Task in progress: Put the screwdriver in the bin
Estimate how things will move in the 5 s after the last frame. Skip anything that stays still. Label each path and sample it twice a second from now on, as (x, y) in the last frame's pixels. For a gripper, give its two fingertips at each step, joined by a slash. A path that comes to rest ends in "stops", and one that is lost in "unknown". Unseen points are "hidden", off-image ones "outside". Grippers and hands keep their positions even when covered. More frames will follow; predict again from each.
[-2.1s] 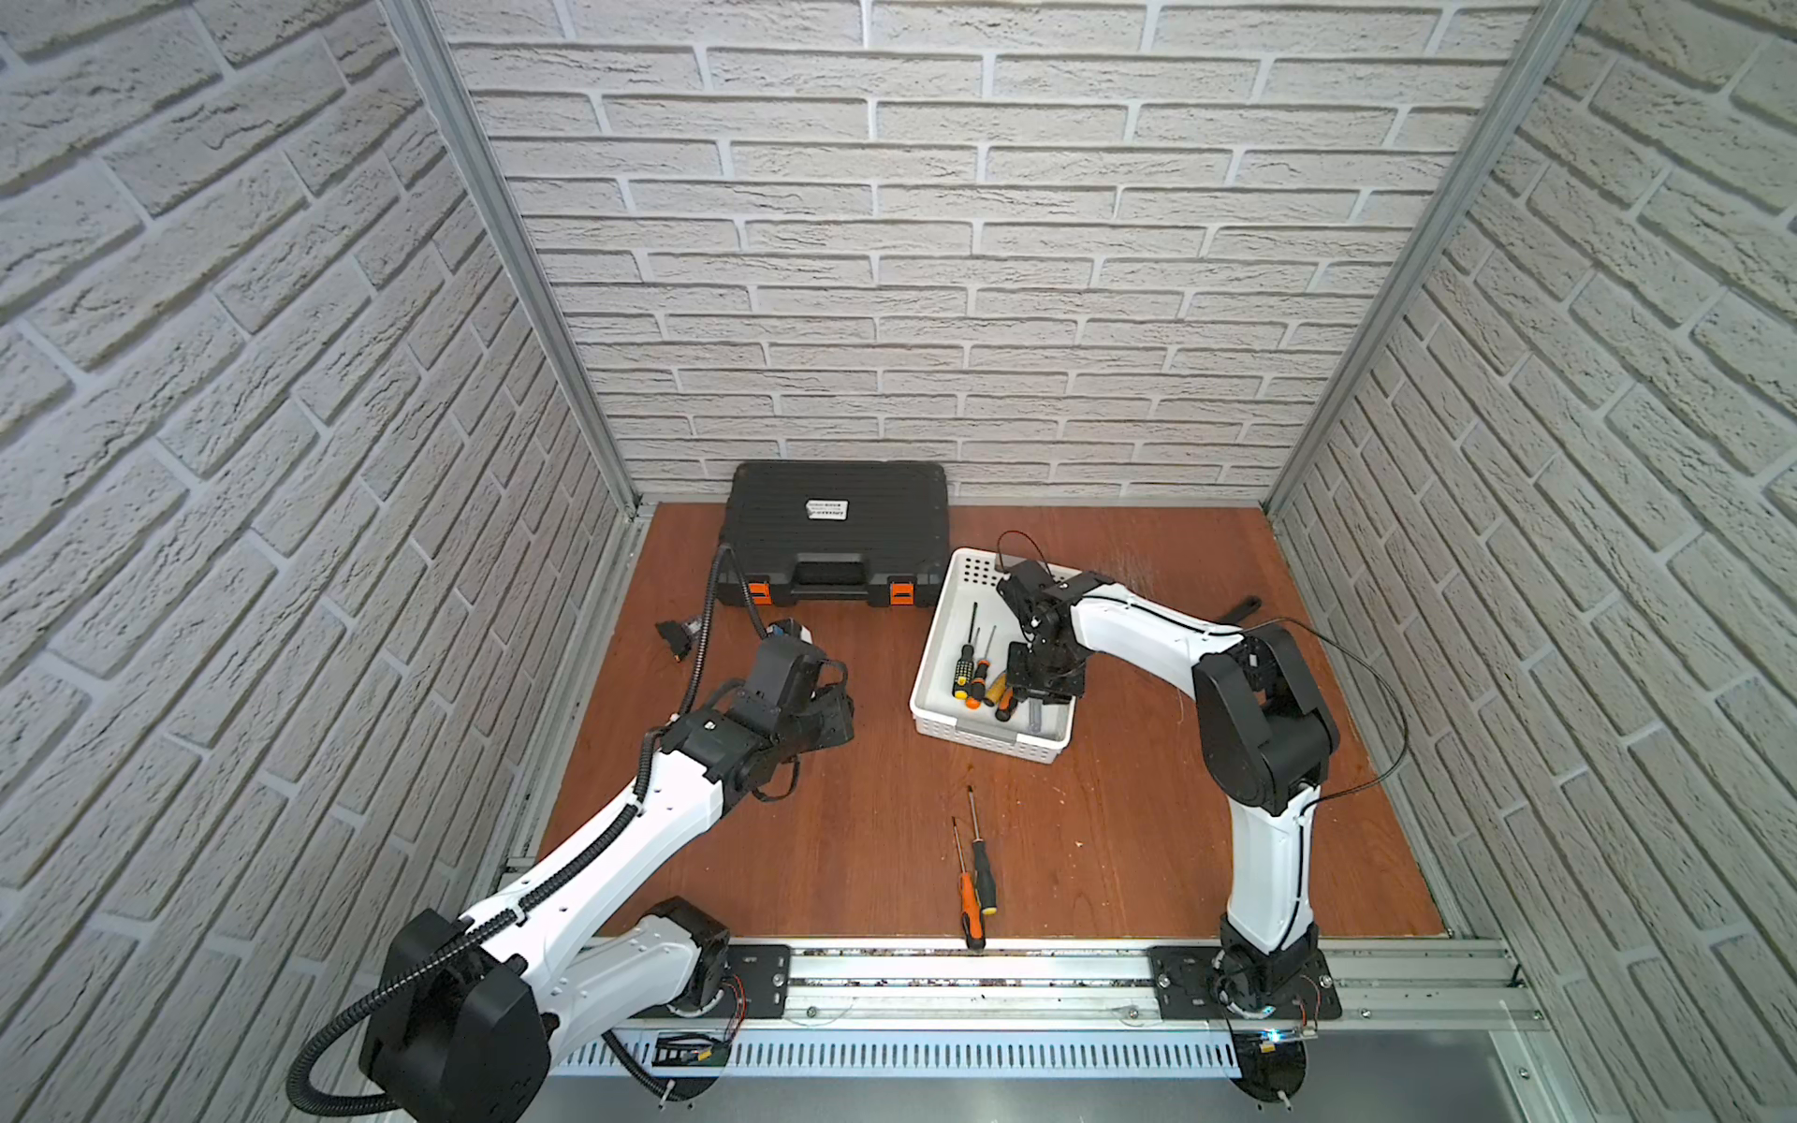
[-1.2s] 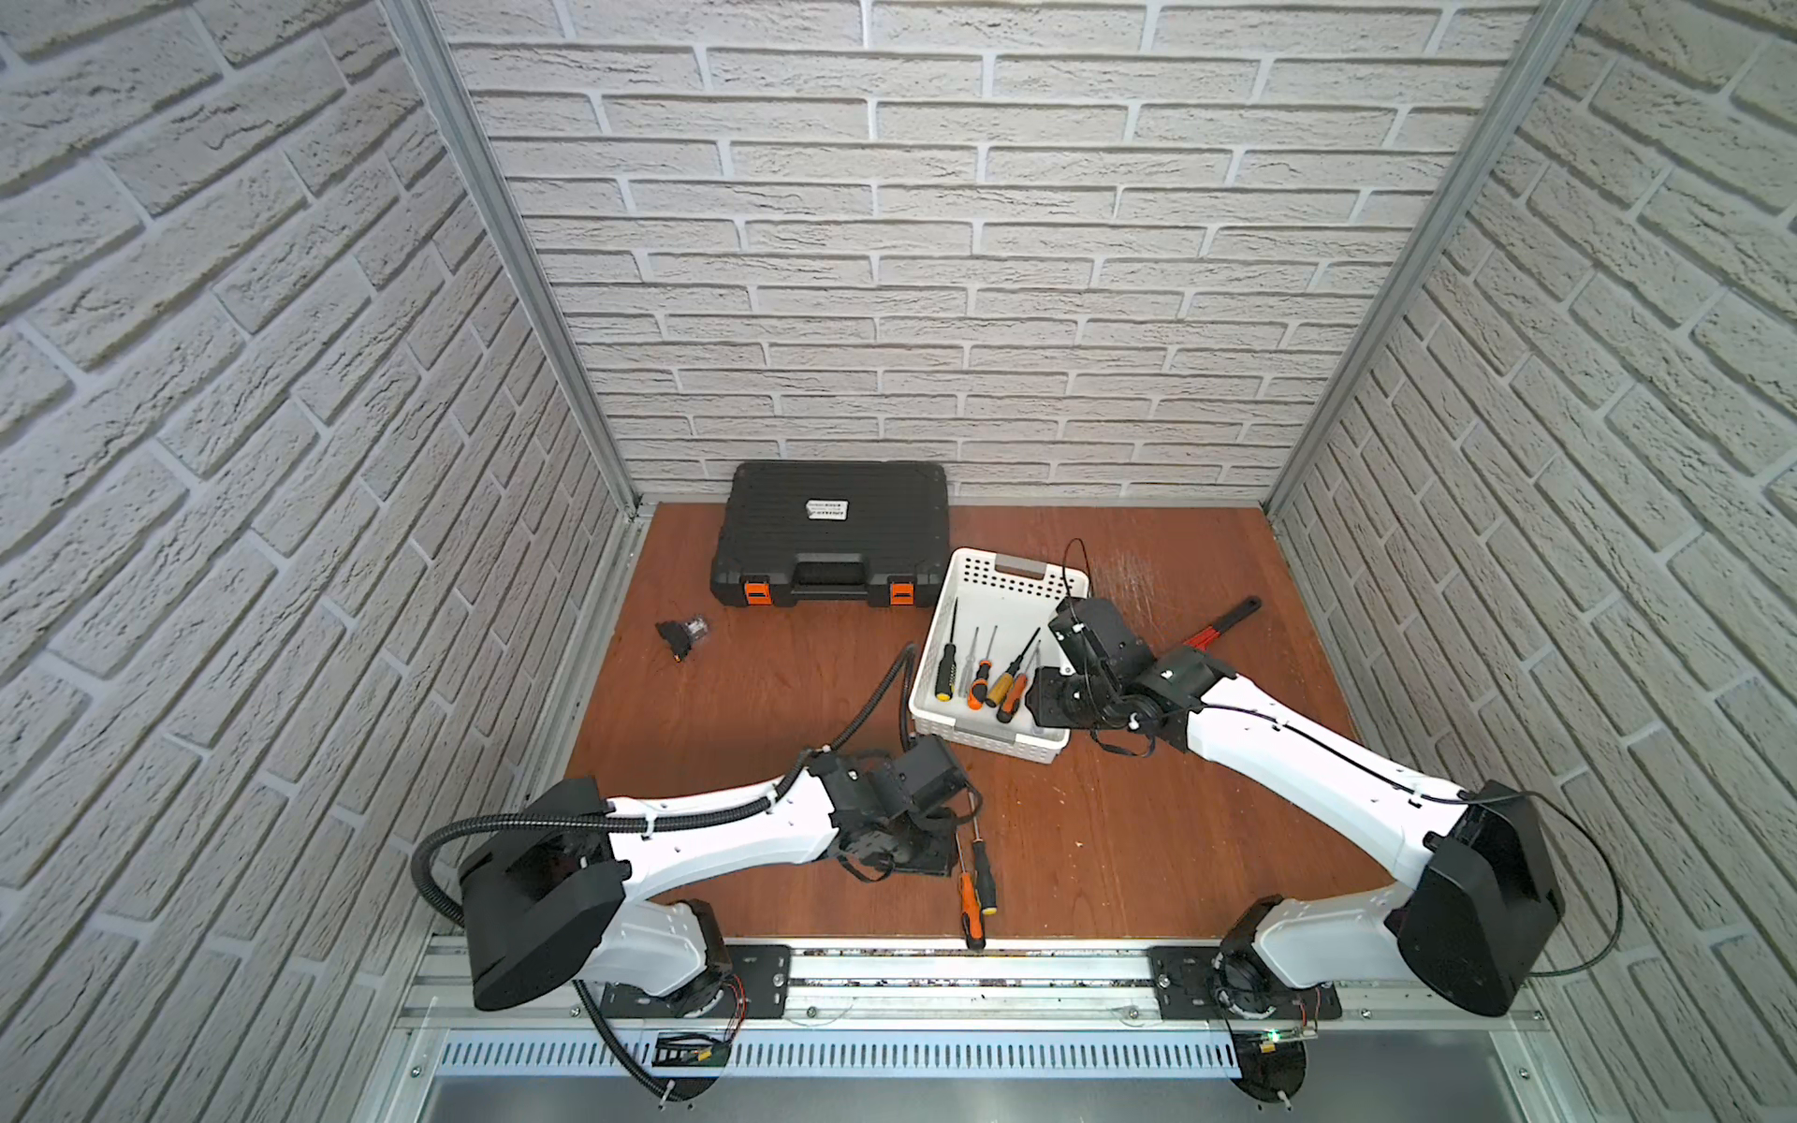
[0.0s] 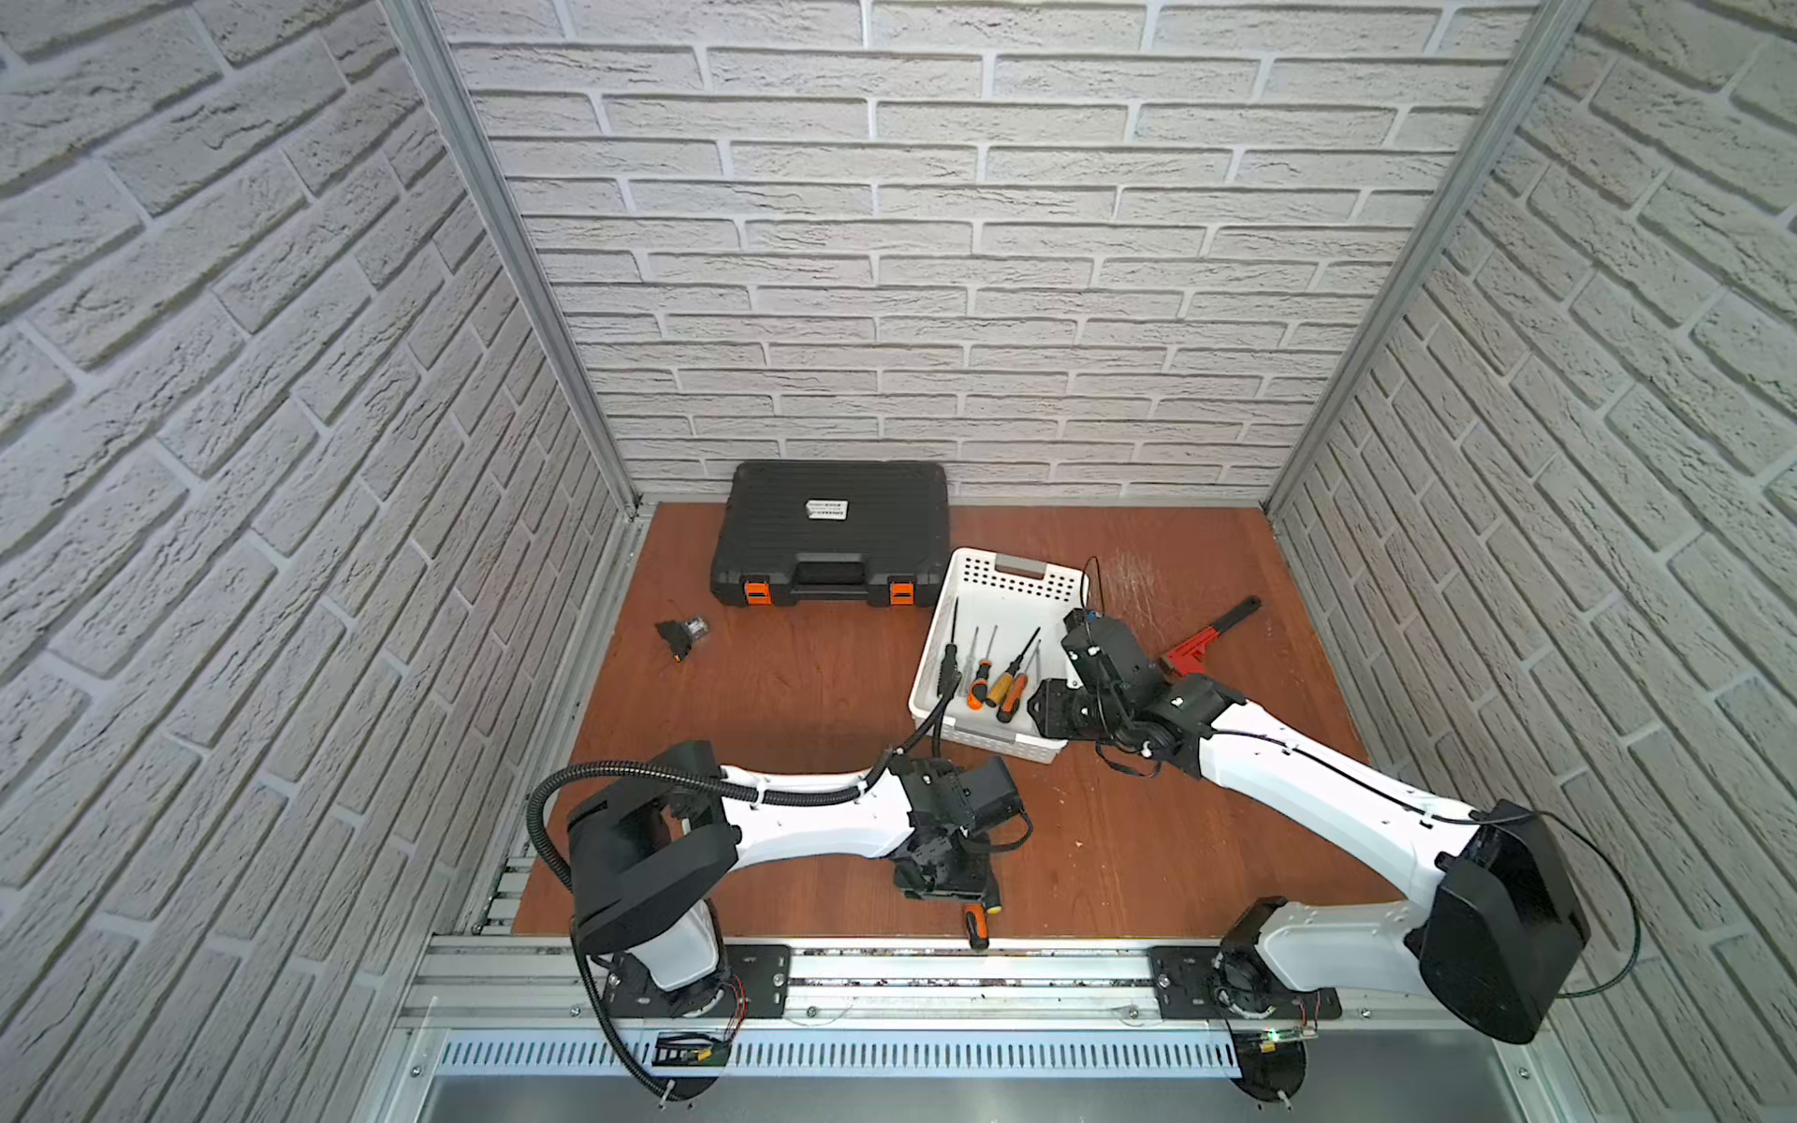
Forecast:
orange-handled screwdriver: (969, 890) (956, 898) (936, 888) (911, 735) (1003, 626) (1048, 669) stops
left gripper: (955, 898)/(988, 896) (948, 904)/(967, 904) (927, 894)/(947, 894) (902, 746)/(922, 743) (992, 629)/(1012, 629) (1036, 671)/(1059, 671) (1032, 670)/(1063, 670) (1012, 659)/(1038, 655) (943, 697)/(948, 663) (871, 738)/(870, 703) (856, 738)/(853, 704)
right gripper: (1033, 705)/(1042, 736) (1033, 705)/(1042, 736) (1033, 706)/(1042, 737) (1039, 682)/(1048, 713) (1077, 678)/(1091, 718) (1092, 691)/(1106, 730) (1084, 694)/(1098, 733) (1081, 700)/(1095, 736) (1043, 753)/(1057, 786) (986, 834)/(1005, 857) (967, 882)/(996, 873)

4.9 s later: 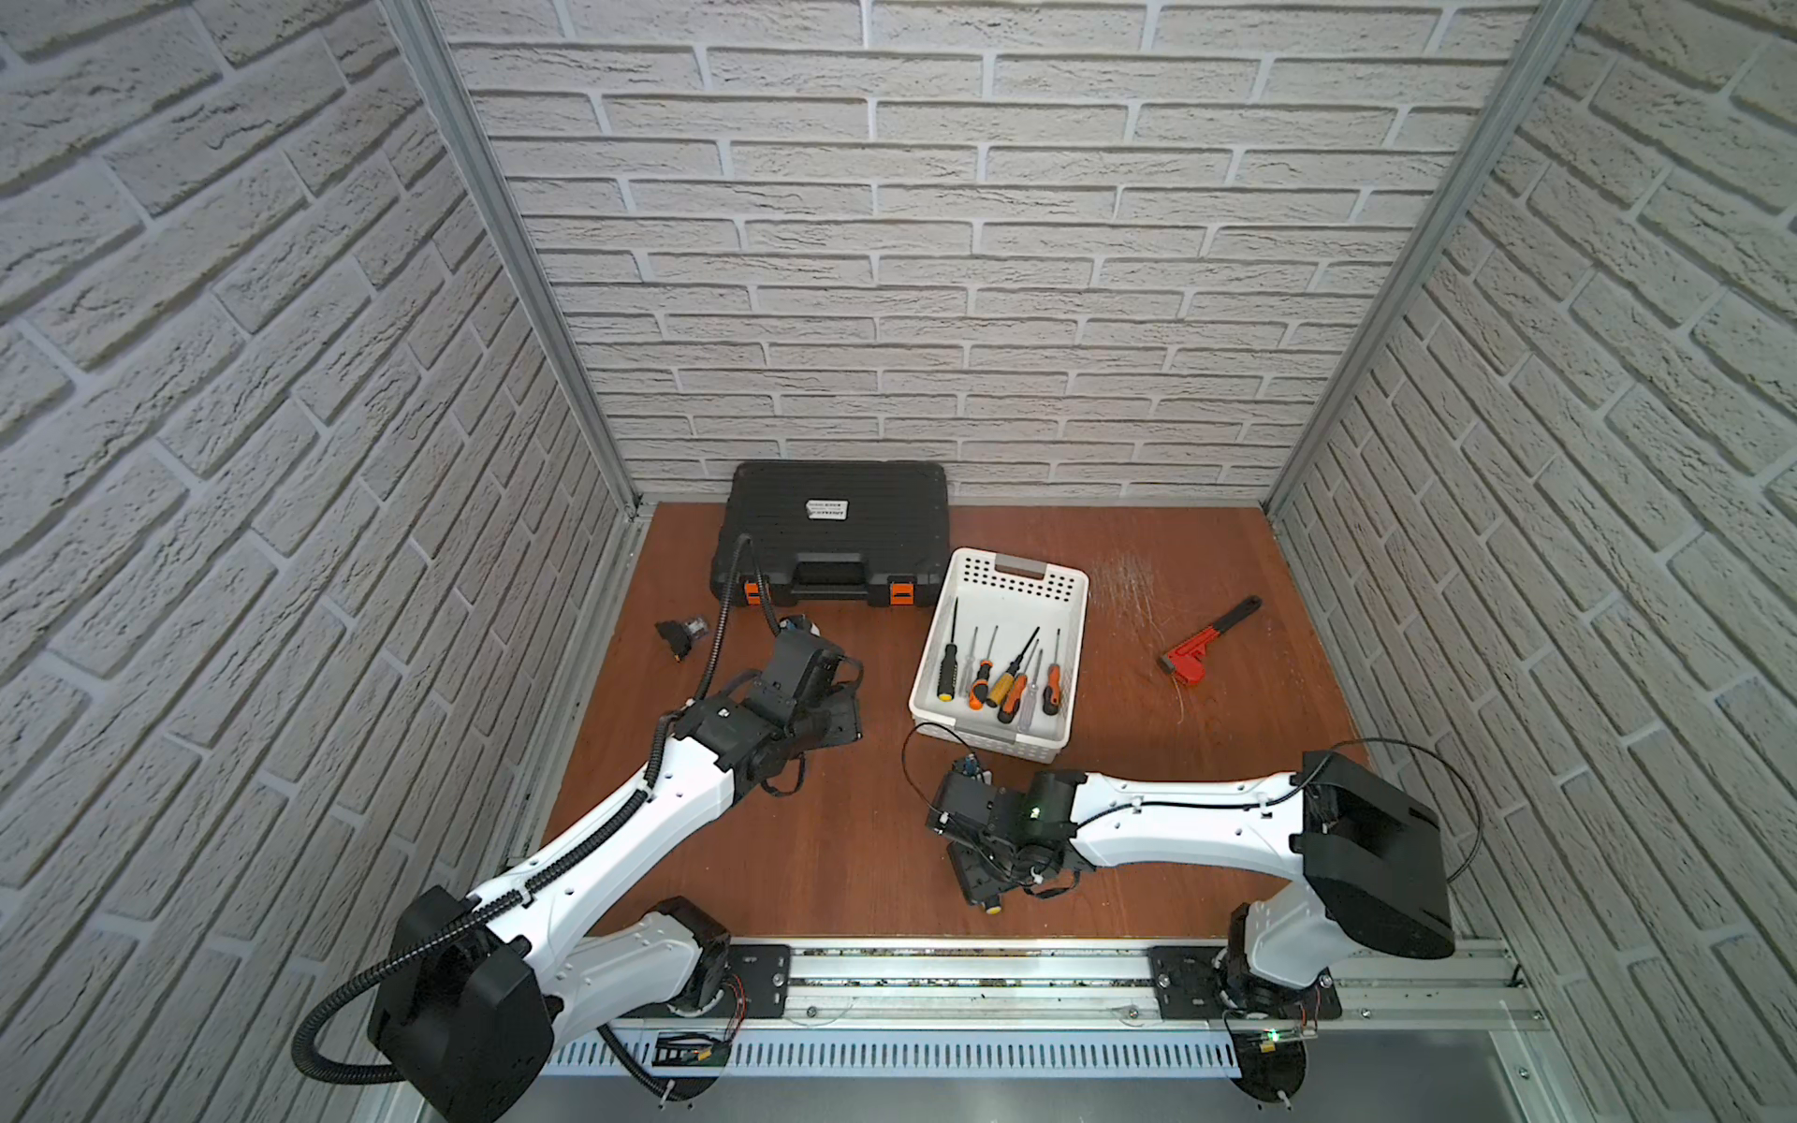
black screwdriver with yellow end cap: (980, 856) (980, 856) (980, 856) (1008, 851) (1016, 739) (1016, 669) (1030, 688) stops
left gripper: (856, 738)/(854, 705) (856, 738)/(851, 702) (851, 733)/(845, 699) (806, 722)/(797, 685) (797, 731)/(788, 694) (797, 746)/(787, 709) (797, 755)/(789, 719) (806, 741)/(792, 705) (814, 668)/(800, 634) (761, 691)/(755, 654) (752, 692)/(747, 656)
right gripper: (966, 882)/(997, 873) (971, 882)/(994, 873) (974, 882)/(994, 873) (1002, 870)/(1022, 862) (1007, 749)/(1029, 747) (1005, 682)/(1025, 685) (1019, 696)/(1039, 699) (1014, 691)/(1042, 696) (1028, 606)/(1028, 643) (1123, 637)/(1123, 674) (1128, 665)/(1127, 700)

